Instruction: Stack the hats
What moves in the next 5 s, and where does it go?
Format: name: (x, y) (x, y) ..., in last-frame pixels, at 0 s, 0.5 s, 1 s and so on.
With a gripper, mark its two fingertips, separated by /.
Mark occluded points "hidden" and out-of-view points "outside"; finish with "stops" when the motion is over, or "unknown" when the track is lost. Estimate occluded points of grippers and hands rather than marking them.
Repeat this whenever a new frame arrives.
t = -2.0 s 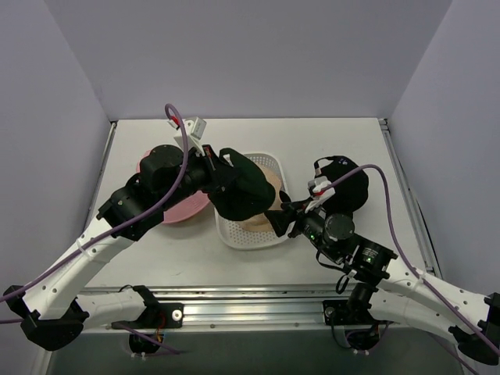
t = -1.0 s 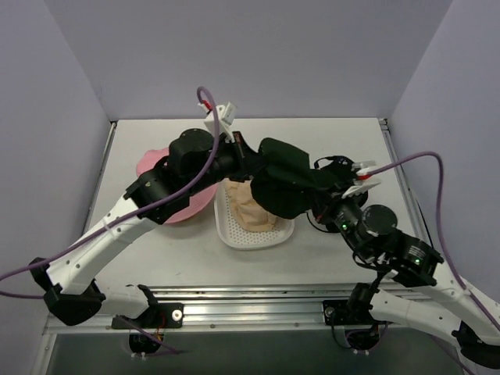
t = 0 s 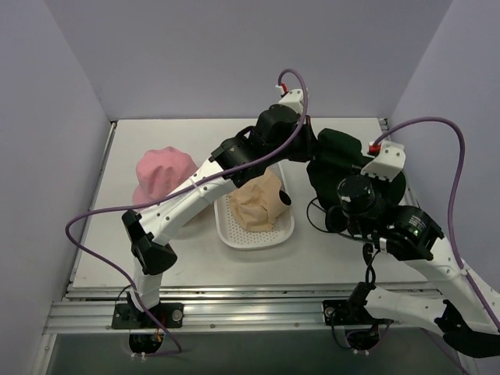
dark green baseball cap: (349, 173) (348, 171) (349, 177) (349, 185) (359, 183) (365, 181) (360, 181) (359, 182) (357, 185) (349, 192) (344, 193)
robot's left gripper: (320, 145)/(320, 145) (326, 142)/(326, 142) (328, 146)/(328, 146) (329, 159)/(329, 159) (328, 155)/(331, 155) (301, 139)/(308, 140) (316, 147)/(322, 149) (323, 158)/(330, 160) (324, 158)/(324, 158) (322, 160)/(322, 160) (318, 162)/(318, 162)
robot's right gripper: (360, 173)/(360, 173) (371, 156)/(371, 156) (370, 165)/(370, 165) (371, 180)/(371, 180) (380, 175)/(380, 175) (391, 174)/(391, 174) (387, 173)/(387, 174) (384, 173)/(384, 173) (383, 176)/(384, 177) (377, 193)/(380, 196) (373, 186)/(382, 193)

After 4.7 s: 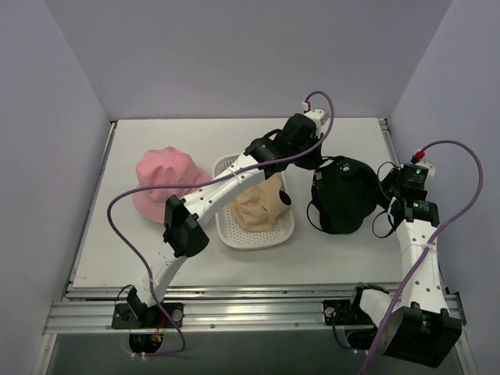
dark green baseball cap: (345, 195) (343, 192) (341, 185) (341, 181) (339, 182) (338, 182) (338, 182) (337, 180) stops
black baseball cap: (338, 195) (338, 193) (338, 190) (338, 187) (337, 188) (337, 188) stops
robot's left gripper: (321, 161)/(321, 161) (316, 162)/(316, 162) (308, 166)/(308, 166) (307, 168)/(308, 168) (307, 168)/(307, 168) (306, 167)/(308, 167) (306, 167)/(308, 168) (305, 169)/(307, 169) (301, 167)/(307, 168) (277, 153)/(291, 155) (260, 189)/(275, 193)
robot's right gripper: (375, 194)/(381, 198) (371, 184)/(380, 191) (366, 178)/(376, 186) (374, 172)/(384, 180) (362, 193)/(371, 201) (386, 194)/(392, 203) (372, 200)/(373, 202) (349, 195)/(350, 196) (355, 202)/(355, 203) (383, 188)/(386, 191) (357, 172)/(364, 175)

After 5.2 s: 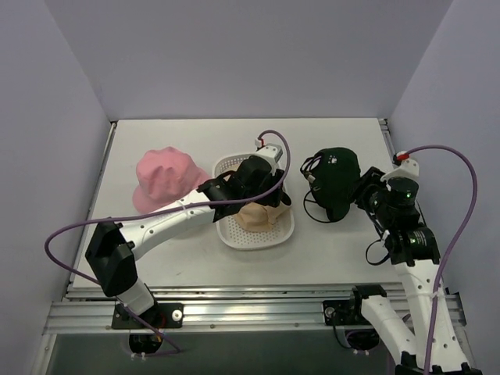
beige bucket hat: (255, 197) (255, 197) (256, 195) (256, 192) (253, 192) (252, 186) (250, 179) (242, 192) (244, 192) (249, 190) (239, 177)
robot's left gripper: (268, 189)/(283, 194) (278, 196)/(280, 196) (278, 188)/(278, 188) (266, 177)/(266, 177) (258, 173)/(258, 173) (258, 166)/(258, 166) (252, 146)/(255, 146) (189, 159)/(202, 160) (206, 194)/(220, 200) (226, 190)/(229, 191) (216, 166)/(216, 166)
robot's right gripper: (351, 183)/(360, 186) (350, 187)/(360, 190) (336, 183)/(351, 184) (301, 174)/(317, 170) (267, 186)/(279, 172) (256, 204)/(265, 191) (261, 189)/(261, 189) (255, 174)/(255, 174) (252, 183)/(252, 183) (250, 183)/(250, 183) (248, 166)/(248, 166)

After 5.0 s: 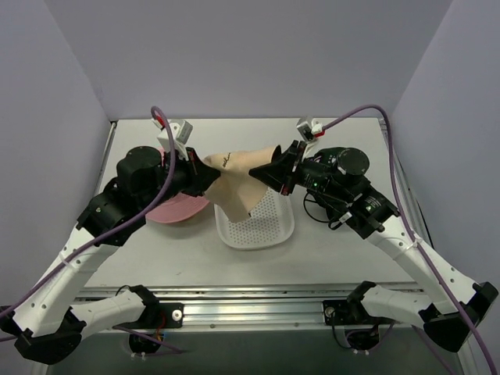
beige bucket hat: (241, 180) (196, 131) (172, 129) (162, 148) (161, 157) (147, 157) (143, 163) (158, 173) (174, 175) (175, 171) (178, 163)
pink bucket hat: (172, 185) (172, 185) (174, 186) (178, 187) (181, 187) (180, 187) (181, 187) (182, 185) (183, 181) (183, 176) (185, 168)
robot's left gripper: (219, 170)/(219, 170) (169, 127)/(169, 127) (134, 115)/(134, 115) (133, 136)/(133, 136) (137, 152)/(137, 152) (119, 148)/(119, 148) (118, 156)/(118, 156) (140, 174)/(140, 174) (130, 172)/(143, 170) (110, 154)/(127, 146) (120, 166)/(132, 156)
robot's right gripper: (249, 170)/(249, 170) (208, 122)/(208, 122) (177, 113)/(177, 113) (171, 138)/(171, 138) (175, 151)/(175, 151) (158, 143)/(158, 143) (154, 150)/(154, 150) (175, 167)/(175, 167) (197, 172)/(197, 171) (201, 164)/(201, 164) (206, 153)/(206, 153)

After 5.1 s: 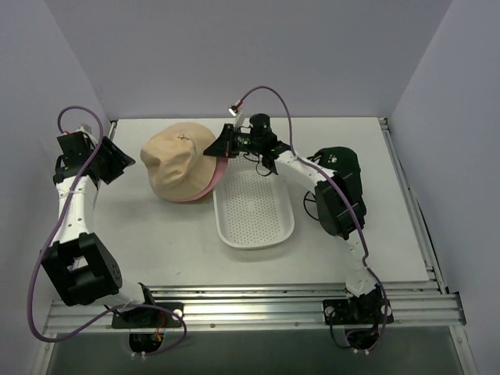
robot's left gripper: (122, 170)/(133, 160) (125, 166)/(135, 155) (131, 166)/(140, 157) (138, 149)/(144, 142) (140, 137)/(144, 132) (147, 135)/(148, 134) (149, 144)/(149, 144) (147, 149)/(147, 149) (146, 156)/(146, 156) (126, 182)/(126, 182) (122, 176)/(123, 174)
robot's right gripper: (205, 152)/(205, 152) (204, 150)/(204, 150) (206, 158)/(206, 158) (207, 163)/(207, 163) (207, 162)/(207, 162) (207, 163)/(207, 163) (209, 159)/(209, 159) (210, 151)/(210, 151) (207, 149)/(207, 149) (209, 154)/(209, 154) (206, 164)/(206, 164)

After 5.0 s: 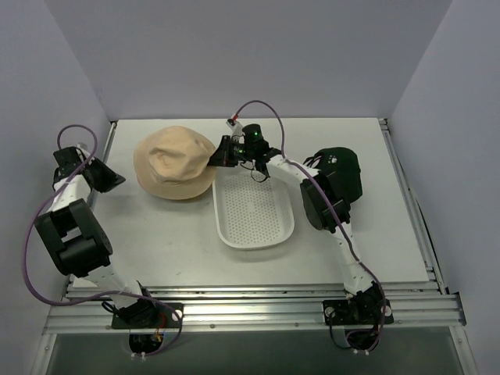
beige bucket hat: (175, 162) (176, 162) (177, 162) (178, 163) (179, 163) (178, 163) (173, 166) (167, 171) stops
robot's left gripper: (122, 180)/(123, 178) (128, 152)/(133, 146) (139, 154)/(144, 149) (144, 154)/(144, 154) (145, 162)/(145, 162) (146, 166)/(146, 166) (136, 173)/(136, 173) (125, 187)/(132, 182) (113, 171)/(121, 164) (121, 147)/(130, 139) (146, 134)/(156, 129)
robot's right gripper: (206, 164)/(206, 164) (207, 162)/(207, 162) (208, 162)/(208, 162) (208, 161)/(208, 161) (209, 152)/(209, 152) (209, 152)/(209, 152) (198, 156)/(198, 156) (197, 158)/(197, 158) (203, 152)/(205, 152) (205, 145)/(205, 145) (199, 154)/(199, 154)

